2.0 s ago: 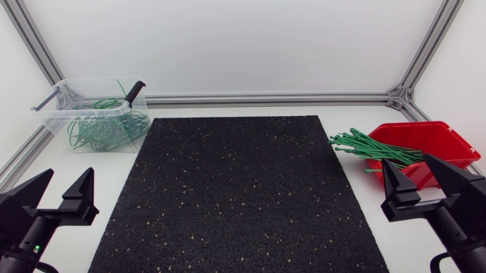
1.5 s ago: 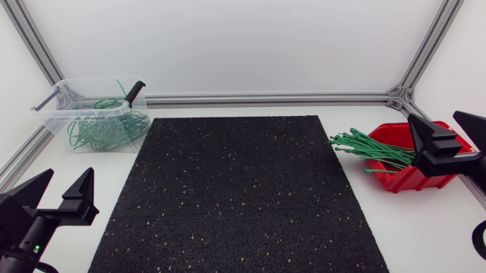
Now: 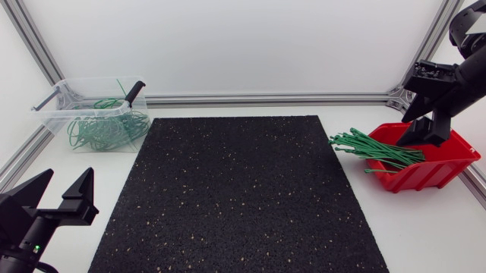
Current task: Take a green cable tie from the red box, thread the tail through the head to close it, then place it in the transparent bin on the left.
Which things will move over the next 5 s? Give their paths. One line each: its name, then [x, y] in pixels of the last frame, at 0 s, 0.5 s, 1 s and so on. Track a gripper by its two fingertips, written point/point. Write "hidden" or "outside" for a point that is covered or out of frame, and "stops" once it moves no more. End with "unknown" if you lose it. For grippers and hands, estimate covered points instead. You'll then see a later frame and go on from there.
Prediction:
green cable tie: [396, 172] [396, 172] [396, 172] [396, 172] [395, 169] [389, 160] [373, 159] [357, 158] [336, 181] [308, 198] [284, 206]
left gripper: [52, 170]/[93, 168] [52, 170]/[93, 168] [52, 170]/[93, 168] [52, 170]/[93, 168] [52, 170]/[93, 168] [52, 170]/[93, 168] [53, 170]/[93, 168] [53, 170]/[93, 168] [54, 169]/[94, 168] [69, 168]/[105, 168] [127, 165]/[126, 160]
right gripper: [402, 121]/[397, 144] [392, 137]/[389, 155] [381, 154]/[381, 166] [372, 168]/[374, 175] [372, 166]/[373, 168] [368, 147]/[369, 149] [355, 126]/[356, 128] [342, 105]/[344, 108] [315, 126]/[317, 129] [285, 140]/[287, 143] [264, 146]/[265, 149]

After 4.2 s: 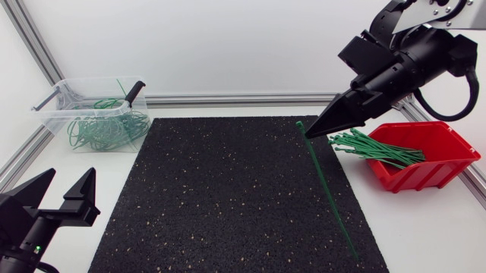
green cable tie: [328, 190] [295, 202] [277, 208] [264, 203] [261, 202] [258, 201] [254, 200] [249, 203] [248, 214] stops
left gripper: [55, 169]/[94, 168] [78, 168]/[112, 168] [160, 163]/[135, 155] [195, 167]/[185, 152] [215, 164]/[208, 152] [235, 162]/[231, 151] [247, 159]/[245, 150] [241, 152]/[239, 144] [229, 142]/[226, 134] [219, 148]/[213, 139] [208, 159]/[200, 148]
right gripper: [305, 134]/[306, 137] [273, 144]/[274, 147] [258, 148]/[260, 151] [251, 140]/[252, 143] [247, 139]/[249, 142] [244, 138]/[246, 141] [243, 137]/[245, 140] [245, 137]/[243, 144] [245, 140]/[235, 153] [242, 150]/[240, 161] [239, 162]/[247, 169]

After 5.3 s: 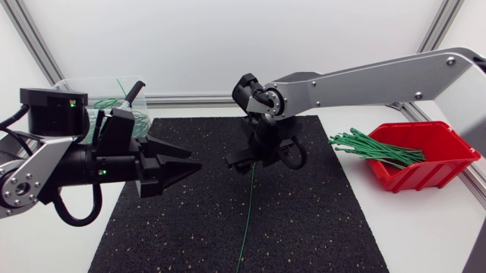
green cable tie: [248, 216] [248, 216] [248, 216] [249, 215] [266, 214] [282, 214] [292, 215] [301, 216] [297, 215] [278, 209] [268, 201]
left gripper: [202, 165]/[192, 154] [195, 167]/[185, 154] [192, 167]/[181, 153] [191, 166]/[181, 153] [191, 166]/[181, 153] [192, 166]/[181, 153] [192, 166]/[181, 153] [193, 167]/[181, 153] [196, 166]/[188, 151] [210, 161]/[208, 147] [231, 156]/[231, 145]
right gripper: [238, 168]/[251, 173] [235, 176]/[257, 178] [239, 174]/[257, 175] [246, 169]/[253, 169] [255, 151]/[256, 153] [264, 144]/[265, 147] [273, 150]/[273, 153] [281, 156]/[282, 158] [275, 155]/[276, 158] [254, 145]/[254, 148] [243, 132]/[244, 135]

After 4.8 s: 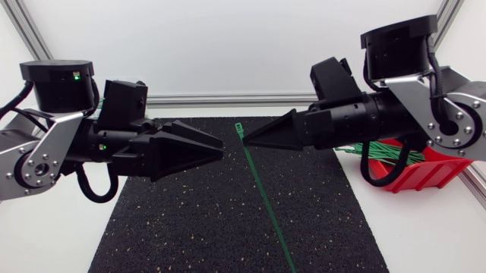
green cable tie: [269, 206] [267, 193] [261, 197] [257, 197] [255, 196] [249, 190] [235, 180] [238, 183] [238, 176] [238, 168] [241, 175]
left gripper: [223, 155]/[222, 143] [244, 159]/[244, 149] [245, 155]/[242, 145] [245, 149]/[244, 142] [245, 146]/[245, 142] [241, 140]/[240, 137] [229, 128]/[228, 125] [232, 130]/[231, 127] [232, 130]/[231, 127] [232, 130]/[231, 127] [231, 125]/[230, 121]
right gripper: [242, 140]/[243, 143] [245, 121]/[246, 124] [238, 124]/[238, 127] [235, 127]/[235, 130] [234, 125]/[235, 128] [238, 128]/[238, 131] [248, 140]/[246, 149] [239, 139]/[231, 162] [234, 140]/[229, 153] [229, 141]/[227, 144] [231, 144]/[230, 147]

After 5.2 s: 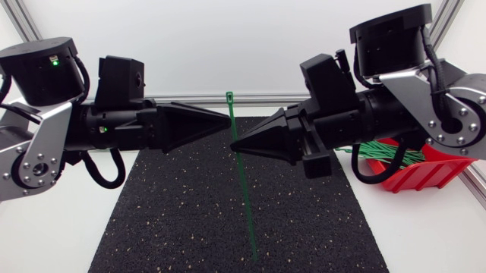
green cable tie: [242, 177] [242, 182] [240, 184] [240, 180] [241, 180] [241, 181] [237, 186] [229, 192] [219, 186] [209, 180] [201, 177]
left gripper: [231, 124]/[229, 118] [225, 111]/[224, 105] [233, 114]/[231, 108] [235, 114]/[234, 110] [234, 113]/[234, 110] [234, 112]/[233, 110] [234, 115]/[233, 112] [231, 119]/[231, 116] [222, 117]/[221, 115] [213, 115]/[212, 113] [206, 115]/[206, 113]
right gripper: [232, 145]/[231, 148] [230, 149]/[229, 152] [229, 147]/[228, 150] [230, 143]/[229, 146] [231, 141]/[230, 144] [230, 142]/[229, 145] [230, 145]/[229, 149] [231, 148]/[230, 154] [235, 140]/[232, 155] [238, 133]/[235, 156] [238, 130]/[235, 161]

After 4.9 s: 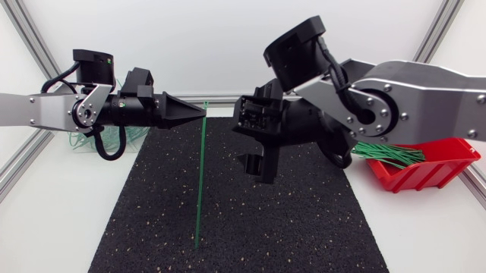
green cable tie: [201, 175] [202, 183] [203, 191] [203, 195] [201, 195] [200, 193] [200, 191] [201, 190] [202, 189] [208, 180] [213, 163]
left gripper: [206, 114]/[205, 111] [209, 122]/[208, 120] [212, 130]/[211, 128] [213, 133]/[212, 131] [212, 132]/[211, 131] [211, 130]/[211, 128] [211, 128]/[210, 126] [211, 128]/[210, 126] [211, 129]/[210, 126] [210, 130]/[209, 128] [204, 123]/[204, 121]
right gripper: [241, 127]/[237, 157] [224, 141]/[225, 175] [206, 156]/[214, 194] [196, 181]/[205, 212] [190, 213]/[197, 231] [189, 229]/[194, 238] [190, 238]/[192, 243] [190, 240]/[191, 243] [188, 236]/[188, 238] [177, 209]/[178, 211] [184, 186]/[185, 188]

